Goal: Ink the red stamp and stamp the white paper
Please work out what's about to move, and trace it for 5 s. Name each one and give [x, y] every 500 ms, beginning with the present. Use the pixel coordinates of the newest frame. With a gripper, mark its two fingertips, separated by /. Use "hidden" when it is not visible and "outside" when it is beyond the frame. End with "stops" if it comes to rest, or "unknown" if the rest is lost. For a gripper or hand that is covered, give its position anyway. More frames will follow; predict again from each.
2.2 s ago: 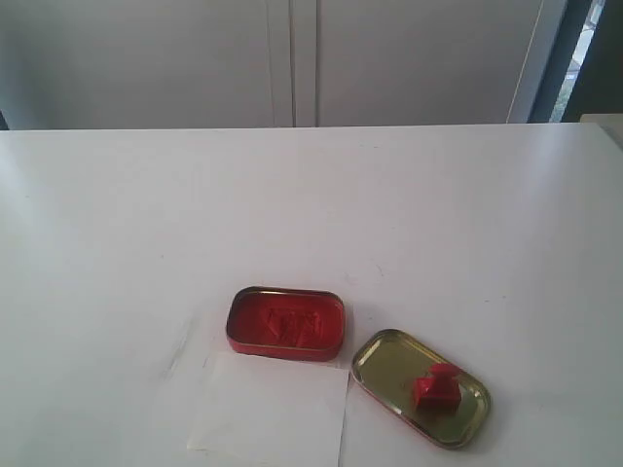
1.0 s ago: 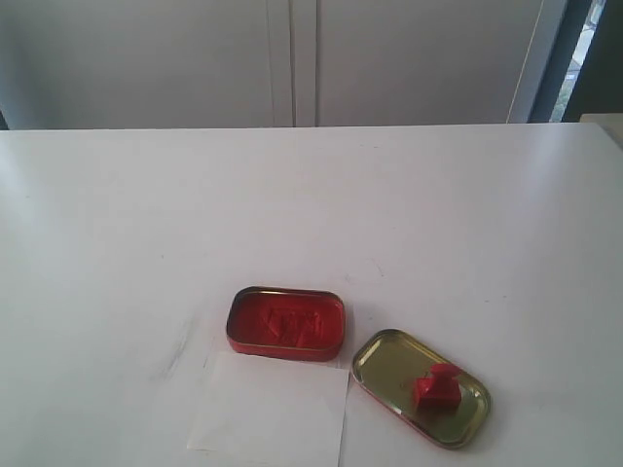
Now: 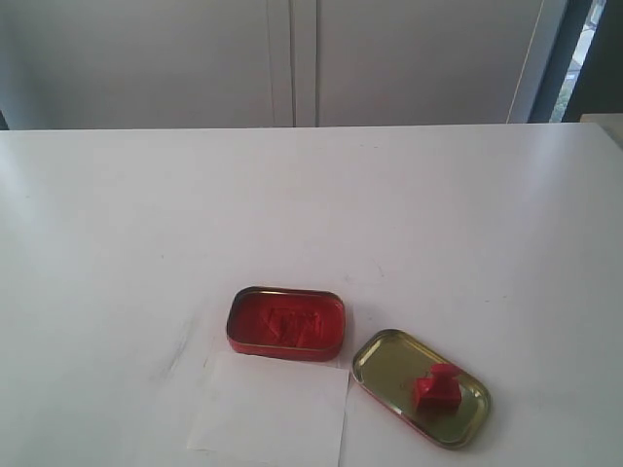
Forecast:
robot's right gripper: outside outside outside outside [577, 262]/[577, 262] [507, 298]/[507, 298] [469, 320]/[469, 320] [460, 355]/[460, 355] [447, 398]/[449, 371] [444, 410]/[443, 361] [437, 388]/[435, 339]

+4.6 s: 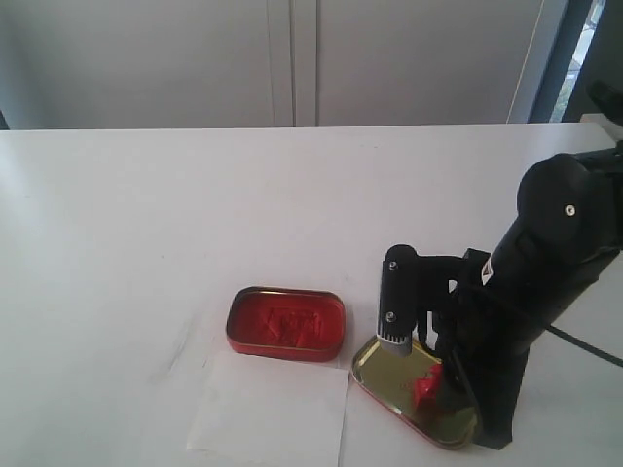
red stamp: [437, 388] [437, 389] [436, 389] [435, 390] [435, 382] [429, 349] [411, 292] [389, 255] [365, 243] [322, 255] [281, 284]
robot's right gripper: [443, 408]/[442, 359] [437, 386]/[435, 338] [438, 409]/[437, 362] [437, 410]/[437, 378] [437, 400]/[437, 385] [433, 369]/[435, 354] [416, 315]/[421, 301] [385, 265]/[392, 255] [356, 241]/[364, 234] [305, 255]/[313, 247] [271, 286]/[279, 277]

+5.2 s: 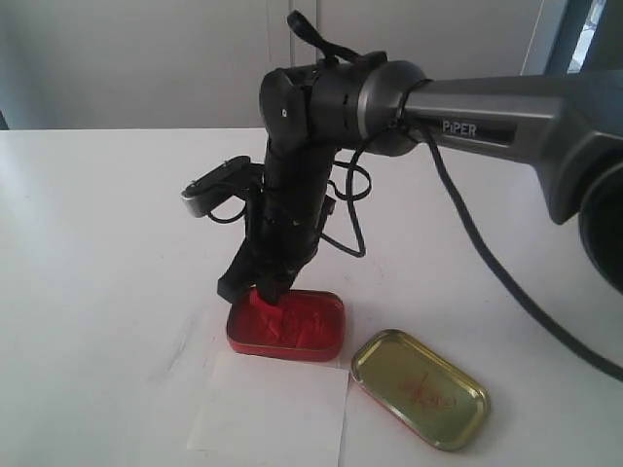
red stamp: [269, 298] [269, 306] [264, 310] [264, 311] [263, 311] [263, 311] [263, 311] [263, 312] [263, 310] [267, 304] [275, 299]
red ink pad tin: [286, 324] [286, 324] [286, 324] [286, 324] [286, 324] [286, 324] [286, 324] [286, 324] [287, 326] [289, 322] [297, 317]
robot's right gripper: [267, 300]/[276, 291] [264, 308]/[275, 302] [257, 312]/[268, 306] [258, 321]/[269, 314] [260, 329]/[271, 322] [260, 331]/[271, 324] [259, 327]/[270, 320] [257, 320]/[268, 313] [260, 314]/[271, 307] [266, 305]/[276, 299] [271, 301]/[281, 295]

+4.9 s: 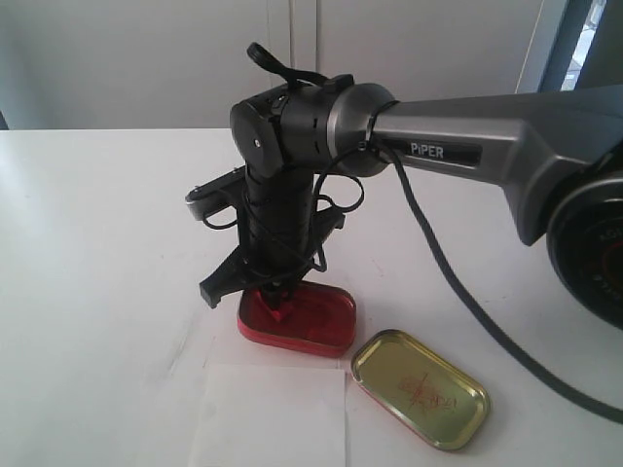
red stamp: [275, 300] [275, 296] [269, 289] [274, 292] [268, 328] [261, 365] [261, 399] [267, 407] stops
robot's right gripper: [271, 302]/[281, 296] [271, 299]/[281, 293] [267, 290]/[277, 283] [272, 294]/[282, 288] [276, 328]/[286, 320] [241, 381]/[250, 369] [259, 406]/[266, 392] [261, 410]/[267, 396] [263, 418]/[269, 404] [266, 430]/[271, 416] [266, 434]/[271, 421]

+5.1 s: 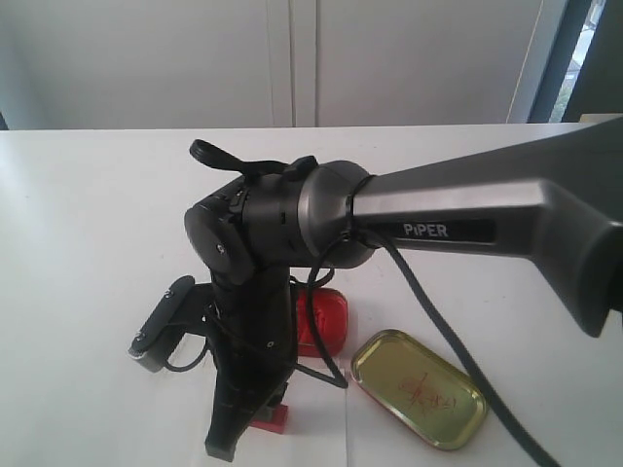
red stamp: [268, 411] [255, 413] [247, 415] [249, 418] [251, 420] [259, 419] [258, 408] [267, 393] [288, 361] [320, 324] [368, 284]
white paper sheet: [272, 416] [259, 418] [251, 420] [253, 422] [255, 424] [264, 424] [262, 418] stops
robot's right gripper: [265, 434]/[270, 421] [252, 437]/[258, 424] [246, 442]/[252, 429] [243, 436]/[249, 423] [242, 432]/[248, 419] [251, 427]/[257, 413] [250, 413]/[256, 399] [249, 410]/[256, 396] [253, 357]/[262, 349] [315, 322]/[323, 318] [365, 278]/[373, 277]

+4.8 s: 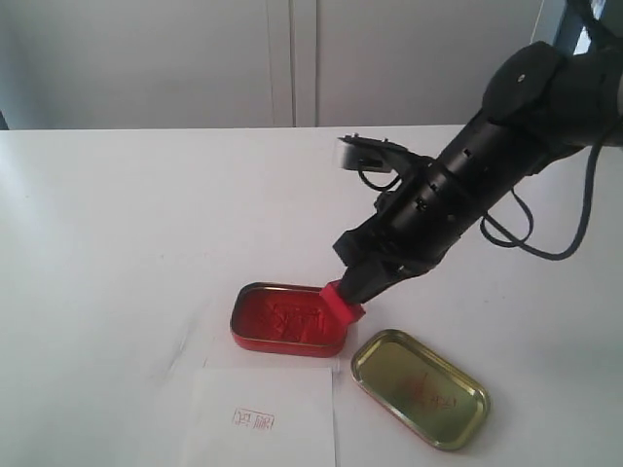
red stamp: [349, 298] [395, 263] [396, 274] [397, 285] [398, 294] [400, 295] [403, 296] stops
robot's right gripper: [345, 296]/[353, 294] [387, 261]/[395, 262] [380, 271]/[387, 274] [379, 288]/[386, 292] [383, 289]/[400, 298] [386, 290]/[408, 301] [401, 289]/[423, 298] [429, 271]/[448, 279] [492, 287]/[493, 287] [563, 302]/[563, 302] outside

